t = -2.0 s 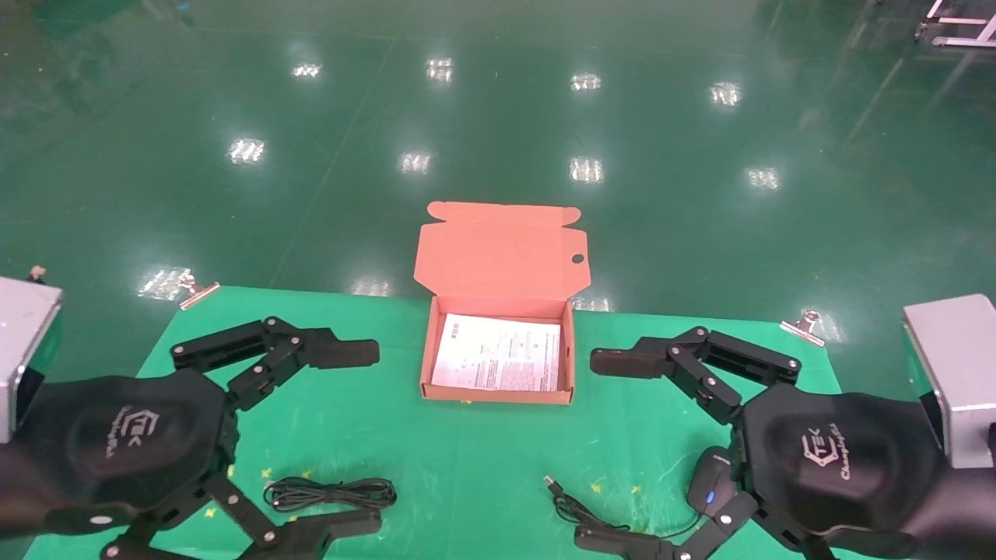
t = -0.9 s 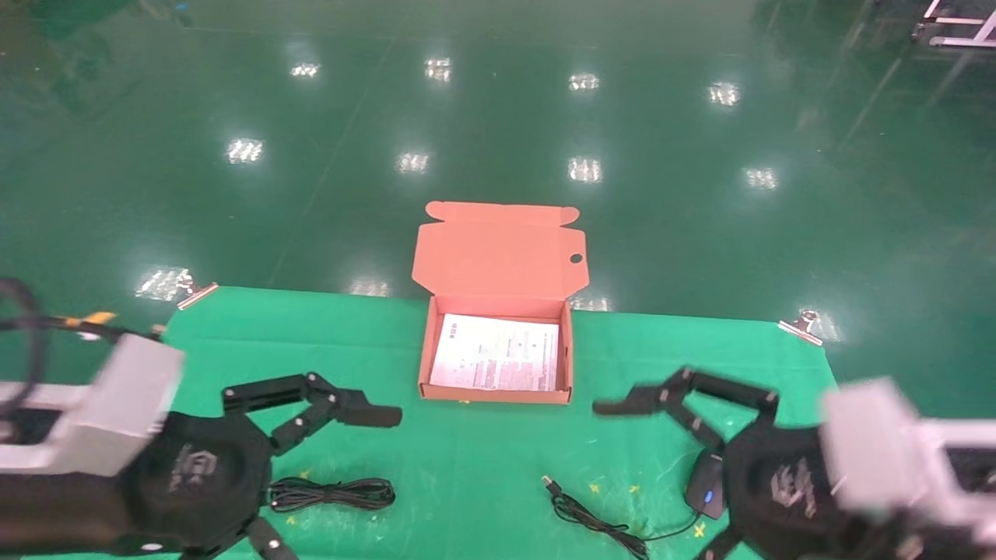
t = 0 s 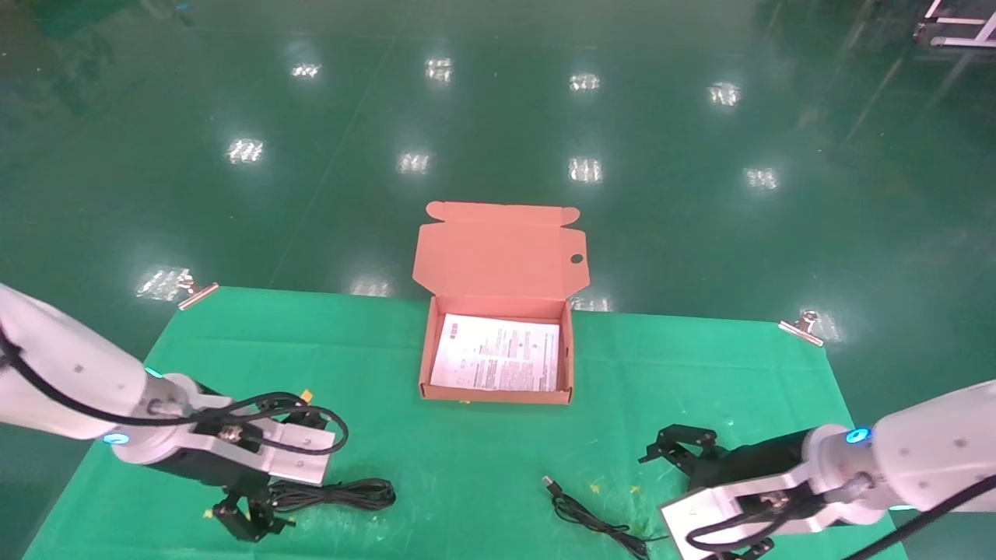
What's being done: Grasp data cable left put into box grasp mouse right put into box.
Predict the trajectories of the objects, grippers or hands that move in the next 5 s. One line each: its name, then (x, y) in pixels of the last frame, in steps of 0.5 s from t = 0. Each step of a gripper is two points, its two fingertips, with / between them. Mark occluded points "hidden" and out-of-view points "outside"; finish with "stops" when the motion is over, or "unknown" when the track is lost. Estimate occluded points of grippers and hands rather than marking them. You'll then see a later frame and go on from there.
black coiled data cable: (330, 495) (330, 495) (330, 495) (330, 495) (331, 492) (333, 486) (335, 455) (337, 317) (339, 178) (317, 158) (266, 189)
black wired mouse: (710, 482) (710, 482) (710, 482) (710, 482) (710, 481) (710, 480) (693, 455) (608, 331) (523, 208) (500, 195) (507, 270)
robot's left gripper: (302, 543)/(327, 469) (323, 534)/(336, 469) (325, 530)/(331, 469) (319, 521)/(325, 463) (322, 516)/(327, 468) (326, 506)/(329, 480) (321, 488)/(322, 479) (300, 355)/(302, 348) (319, 191)/(319, 182) (292, 170)/(291, 161) (241, 206)/(240, 197)
robot's right gripper: (678, 552)/(644, 479) outside/(631, 493) outside/(611, 500) (624, 558)/(614, 494) (622, 554)/(612, 498) (617, 544)/(611, 510) (620, 510)/(619, 501) (617, 275)/(617, 271) (506, 93)/(508, 87) (483, 107)/(485, 101) (481, 181)/(482, 176)

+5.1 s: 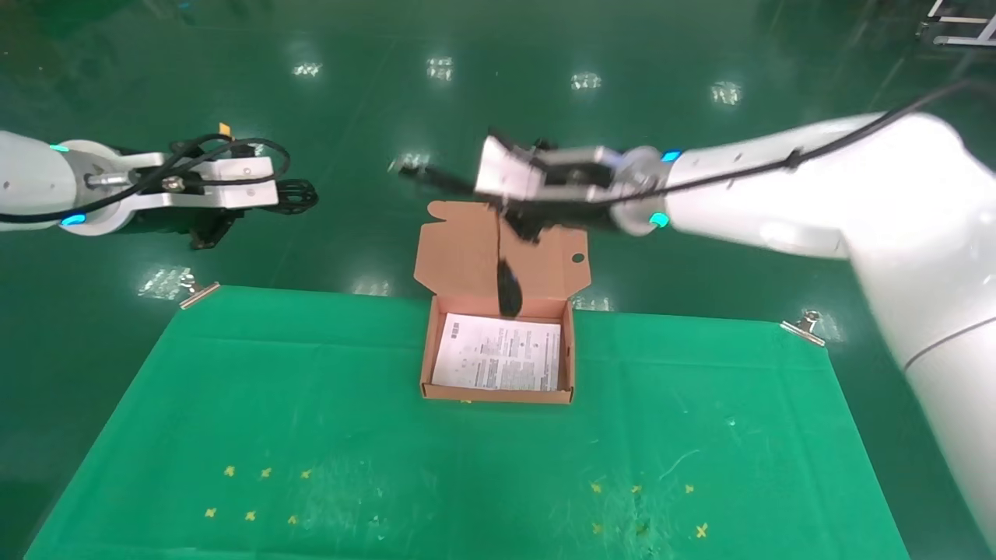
black coiled data cable: (255, 196) (255, 197) (255, 198) (262, 201) (316, 224) (436, 276) (501, 313) (509, 323) (500, 342) (498, 352) (498, 352)
black wired mouse: (509, 288) (493, 320) (478, 353) (478, 354) (484, 358) (480, 361) (481, 364) (477, 364) (465, 364) stops
robot's left gripper: (235, 210)/(234, 201) (229, 215)/(228, 206) (229, 215)/(228, 207) (229, 216)/(228, 207) (303, 241)/(302, 233) (440, 288)/(440, 281) (490, 315)/(491, 308) (494, 318)/(495, 310) (471, 255)/(472, 234) (447, 233)/(439, 185) (457, 299)/(434, 242)
robot's right gripper: (475, 199)/(476, 194) (473, 273)/(474, 268) (500, 319)/(501, 314) (493, 329)/(493, 324) (514, 315)/(516, 301) (623, 274)/(636, 235) (677, 273)/(701, 213) (680, 275)/(706, 212) (688, 233)/(717, 166) (677, 234)/(706, 163) (627, 314)/(655, 246)

